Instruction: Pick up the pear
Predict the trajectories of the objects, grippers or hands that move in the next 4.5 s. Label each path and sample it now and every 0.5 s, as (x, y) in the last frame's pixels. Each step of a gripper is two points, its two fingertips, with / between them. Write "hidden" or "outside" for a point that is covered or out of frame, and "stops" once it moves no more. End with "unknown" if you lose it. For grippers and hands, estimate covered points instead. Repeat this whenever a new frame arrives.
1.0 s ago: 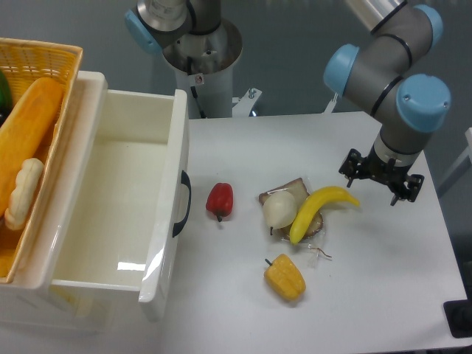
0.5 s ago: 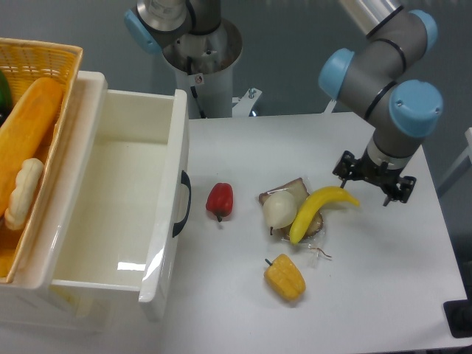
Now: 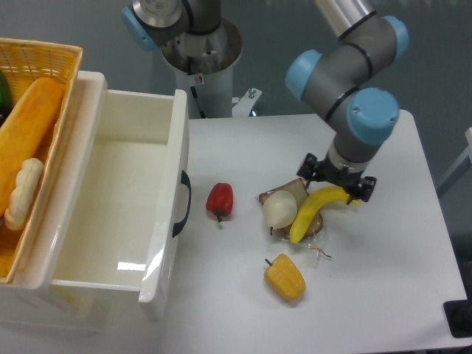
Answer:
pale white pear: (280, 210) (280, 210) (280, 210) (280, 210) (280, 210) (282, 210) (296, 209) (323, 207) (356, 200) (380, 186)
gripper: (348, 198)/(310, 184) (316, 197)/(279, 180) (306, 208)/(269, 194) (304, 214)/(268, 200) (299, 214)/(263, 200) (293, 212)/(272, 204) (299, 208)/(291, 205) (327, 206)/(317, 203) (370, 199)/(359, 195) (387, 185)/(376, 182)

